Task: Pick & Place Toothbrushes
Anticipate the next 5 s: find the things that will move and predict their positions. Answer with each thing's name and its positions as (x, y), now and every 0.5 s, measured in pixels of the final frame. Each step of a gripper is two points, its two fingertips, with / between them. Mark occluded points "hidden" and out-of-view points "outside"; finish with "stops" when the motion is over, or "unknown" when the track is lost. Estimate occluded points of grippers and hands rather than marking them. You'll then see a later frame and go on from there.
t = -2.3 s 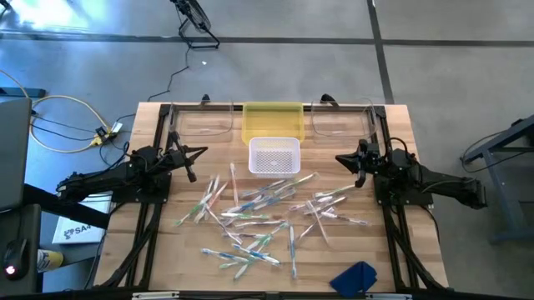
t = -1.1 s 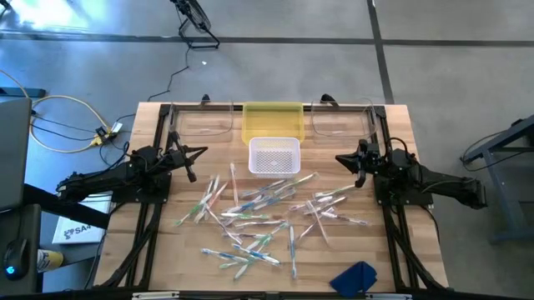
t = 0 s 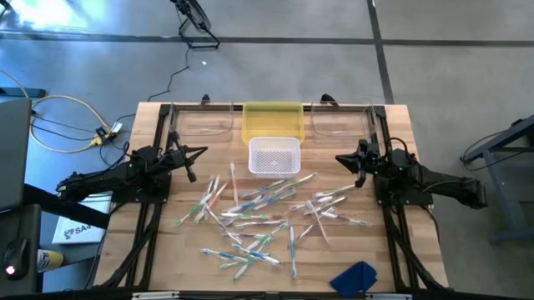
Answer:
robot's right gripper: (336, 157)/(336, 157) (336, 157)/(336, 157) (336, 157)/(336, 157) (336, 156)/(336, 156) (336, 157)/(336, 157) (337, 155)/(337, 155) (336, 156)/(336, 156) (339, 148)/(339, 148) (331, 150)/(331, 150) (332, 168)/(332, 167) (336, 178)/(336, 178)

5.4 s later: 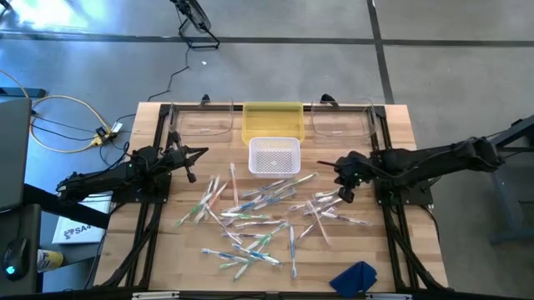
wrapped green toothbrush: (336, 192) (336, 192) (337, 192) (339, 190) (339, 187) (338, 185) (335, 183) (325, 172) (316, 160) (304, 152) (289, 147)
robot's right gripper: (335, 181)/(335, 181) (336, 187)/(337, 183) (338, 192)/(340, 185) (340, 192)/(342, 187) (341, 189)/(341, 188) (340, 188)/(340, 187) (338, 187)/(338, 187) (335, 185)/(335, 184) (316, 169)/(316, 168) (300, 151)/(300, 151) (280, 149)/(280, 149)

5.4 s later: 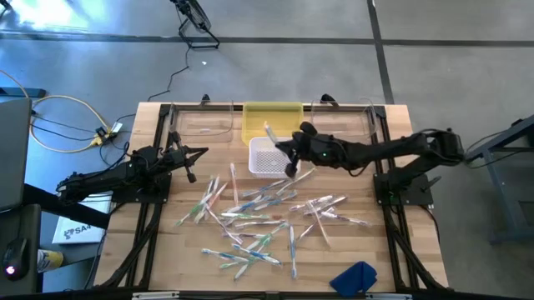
wrapped green toothbrush: (277, 143) (276, 144) (275, 151) (275, 152) (276, 153) (275, 156) (273, 159) stops
robot's right gripper: (276, 145)/(277, 144) (276, 147)/(276, 146) (275, 152)/(275, 152) (279, 155)/(279, 155) (279, 155)/(279, 155) (279, 158)/(280, 154) (278, 152)/(280, 146) (298, 159)/(298, 159) (307, 175)/(307, 175) (307, 178)/(307, 178) (315, 200)/(315, 200)

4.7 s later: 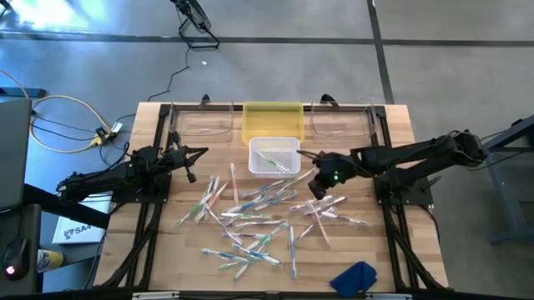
robot's right gripper: (309, 185)/(309, 185) (318, 208)/(318, 208) (322, 219)/(322, 219) (321, 231)/(321, 231) (328, 235)/(328, 235) (332, 236)/(332, 236) (328, 230)/(328, 230) (322, 231)/(330, 227) (318, 233)/(324, 229) (323, 232)/(324, 231) (324, 231)/(324, 231)

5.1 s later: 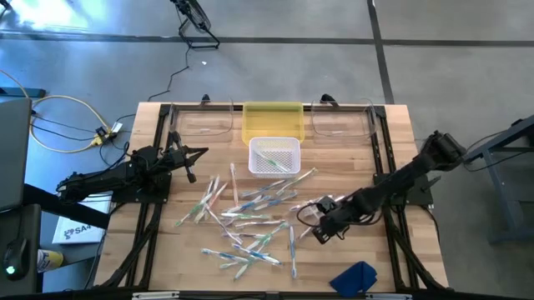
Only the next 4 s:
wrapped pink toothbrush: (321, 218) (322, 192) (323, 162) (325, 131) (337, 113) (337, 108) (333, 113) (334, 119) (334, 125)
robot's right gripper: (323, 230)/(324, 229) (321, 199)/(322, 199) (323, 169)/(324, 168) (322, 137)/(323, 136) (338, 112)/(339, 112) (339, 111)/(340, 111) (336, 115)/(337, 114) stops

